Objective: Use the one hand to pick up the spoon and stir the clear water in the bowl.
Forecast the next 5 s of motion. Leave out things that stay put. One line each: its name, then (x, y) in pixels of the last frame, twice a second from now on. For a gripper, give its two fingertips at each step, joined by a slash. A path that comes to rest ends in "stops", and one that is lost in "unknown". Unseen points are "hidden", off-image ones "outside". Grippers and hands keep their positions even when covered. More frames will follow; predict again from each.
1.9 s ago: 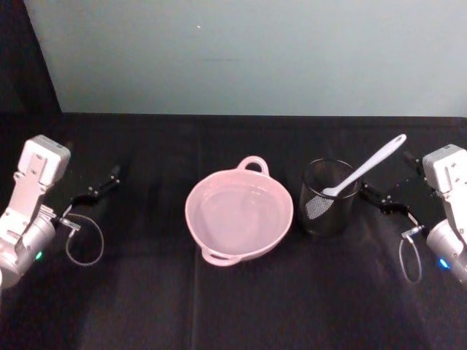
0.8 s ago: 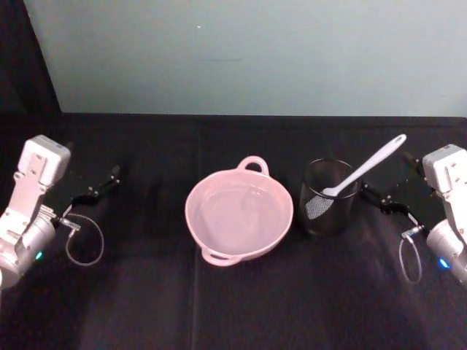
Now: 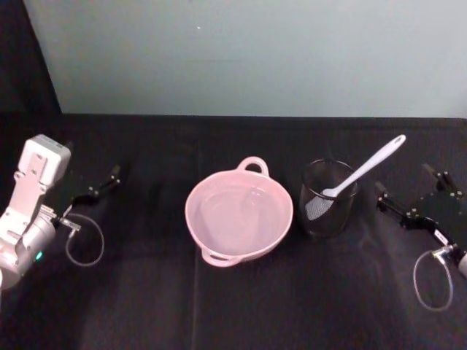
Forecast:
white silicone spoon: (353, 178) (353, 178) (353, 178) (353, 178) (353, 178) (353, 178) (353, 178) (354, 173) (357, 162) (358, 144) (348, 119)
robot's right gripper: (376, 188)/(421, 169) (374, 164)/(412, 160) (367, 152)/(402, 152) (357, 150)/(392, 150) (357, 152)/(392, 151) (360, 154)/(395, 155) (364, 153)/(390, 154) (373, 154)/(383, 154) (378, 147)/(383, 147) (379, 119)/(384, 117) (364, 85)/(370, 80)

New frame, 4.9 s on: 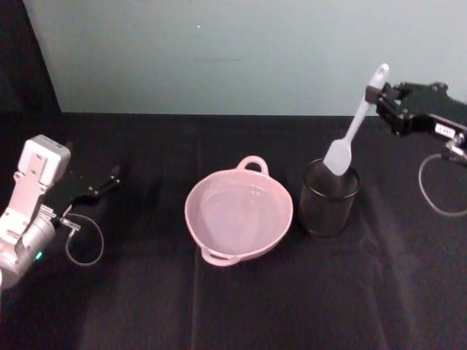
white silicone spoon: (356, 123) (317, 104) (272, 143) (246, 173) (223, 192) (221, 165) (243, 169) (235, 186) (220, 176) (239, 155) (249, 176)
robot's right gripper: (368, 93)/(373, 89) (325, 73)/(330, 68) (271, 117)/(275, 112) (260, 153)/(264, 148) (225, 171)/(229, 165) (218, 141)/(222, 136) (244, 135)/(249, 130) (239, 166)/(243, 160) (211, 153)/(215, 148) (237, 130)/(242, 126) (248, 152)/(252, 147)

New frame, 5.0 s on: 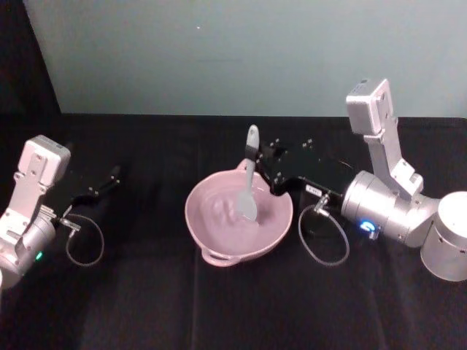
white silicone spoon: (249, 176) (216, 186) (239, 160) (237, 176) (230, 190) (232, 167) (256, 168) (231, 196) (223, 172) (235, 173) (243, 179)
robot's right gripper: (248, 152)/(252, 147) (216, 162)/(220, 157) (235, 133)/(240, 128) (253, 151)/(258, 146) (224, 171)/(229, 165) (227, 139)/(233, 134) (252, 144)/(257, 139) (226, 178)/(231, 173) (212, 148)/(218, 143) (244, 136)/(250, 132) (238, 165)/(244, 160)

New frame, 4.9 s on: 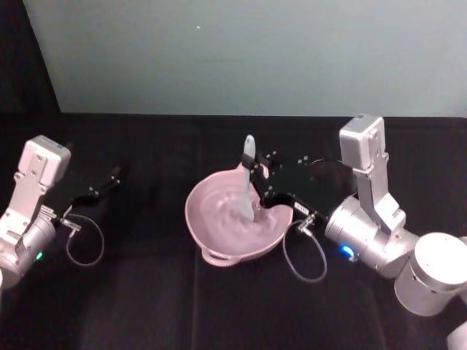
white silicone spoon: (247, 181) (231, 174) (218, 168) (217, 172) (216, 175) (216, 179) (221, 184) (226, 190) (231, 182) (236, 166) (229, 176)
robot's right gripper: (245, 159)/(250, 155) (213, 166)/(219, 162) (220, 137)/(226, 133) (250, 137)/(256, 133) (223, 170)/(228, 166) (215, 146)/(221, 142) (254, 131)/(260, 127) (245, 158)/(250, 154) (208, 158)/(214, 154) (228, 141)/(234, 137) (241, 161)/(247, 156)

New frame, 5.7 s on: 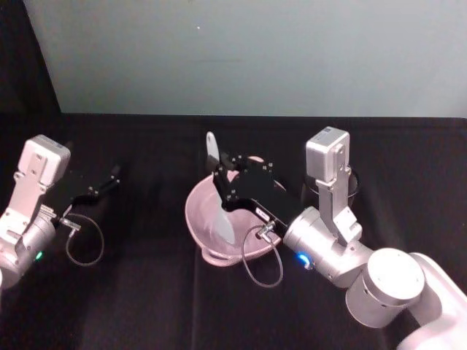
white silicone spoon: (219, 190) (237, 191) (254, 191) (272, 191) (291, 176) (322, 143) (351, 131) (355, 141) (351, 161) (346, 166) (339, 164)
robot's right gripper: (209, 163)/(214, 159) (240, 140)/(246, 137) (260, 148)/(266, 144) (272, 171)/(277, 166) (297, 156)/(302, 152) (336, 115)/(341, 113) (373, 94)/(378, 92) (376, 108)/(380, 106) (364, 132)/(368, 131) (360, 135)/(363, 133) (353, 131)/(356, 130)

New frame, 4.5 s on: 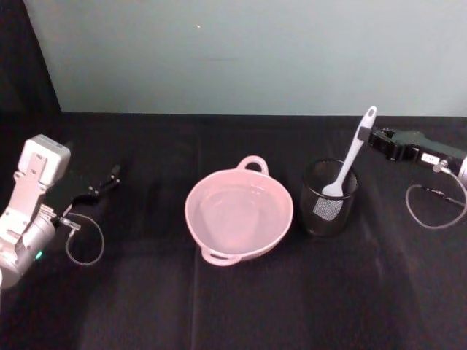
robot's right gripper: (360, 135)/(363, 133) (353, 131)/(356, 130) (353, 132)/(356, 131) (351, 133)/(354, 133) (347, 133)/(355, 131) (342, 135)/(359, 130) (342, 138)/(364, 128) (350, 168)/(379, 144) (349, 172)/(380, 143) (373, 174)/(411, 144) (394, 177)/(437, 155)

